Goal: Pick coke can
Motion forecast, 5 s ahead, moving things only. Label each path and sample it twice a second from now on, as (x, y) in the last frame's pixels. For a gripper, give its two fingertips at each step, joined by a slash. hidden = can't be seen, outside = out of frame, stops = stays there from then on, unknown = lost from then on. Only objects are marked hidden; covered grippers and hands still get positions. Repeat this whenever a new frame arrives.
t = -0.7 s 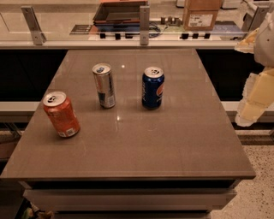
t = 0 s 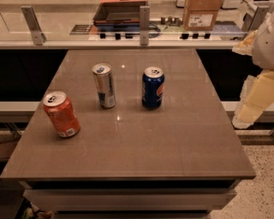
robot gripper: (233, 50)/(237, 124) (213, 59)/(215, 133) (193, 68)/(194, 141) (170, 78)/(169, 150) (150, 84)/(143, 157) (140, 87)/(128, 160) (136, 88)/(123, 161) (127, 90)/(112, 161) (110, 90)/(94, 162) (96, 90)/(80, 160) (85, 91)/(69, 157)

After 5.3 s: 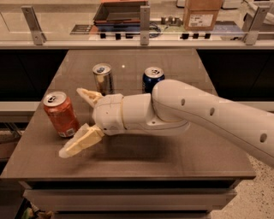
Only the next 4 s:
red coke can: (62, 114) (60, 116) (56, 120) (53, 121) (51, 123) (52, 121) (55, 114) (55, 99) (48, 84)
robot gripper: (78, 90)/(62, 154) (70, 92)/(54, 146) (60, 103)/(50, 132) (57, 104)/(49, 131) (54, 106)/(47, 132) (56, 104)/(48, 130) (59, 98)/(52, 123) (60, 82)/(52, 107) (52, 67)/(45, 94)

